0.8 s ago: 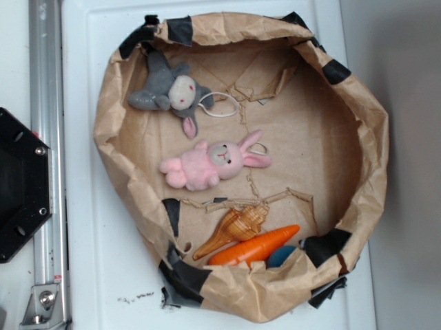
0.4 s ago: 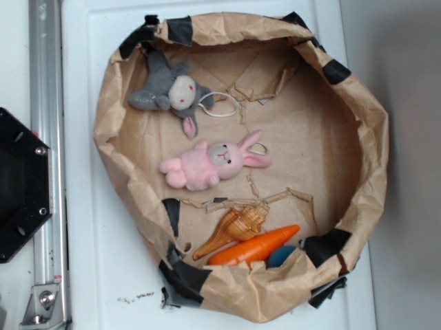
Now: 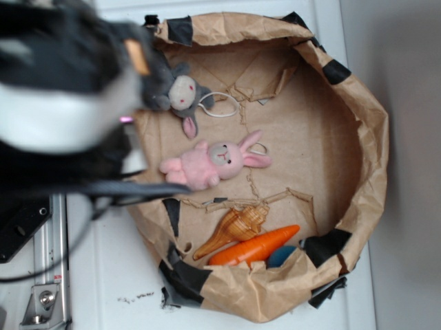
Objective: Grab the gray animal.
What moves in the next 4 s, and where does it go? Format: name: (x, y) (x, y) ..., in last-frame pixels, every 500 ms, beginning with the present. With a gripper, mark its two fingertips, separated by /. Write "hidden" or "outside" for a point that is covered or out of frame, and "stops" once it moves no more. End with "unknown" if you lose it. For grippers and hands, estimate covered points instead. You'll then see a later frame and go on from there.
gray plush animal: (171, 90) hidden hidden hidden (171, 90) hidden (190, 100) (242, 156) (254, 153)
robot's right gripper: (92, 44)/(123, 148) (226, 89)/(212, 162) (198, 101)/(174, 160) (185, 57)/(168, 121) (186, 57)/(168, 121) (188, 60)/(173, 116) (199, 80)/(192, 133) (252, 148)/(259, 207) (254, 140)/(267, 197)

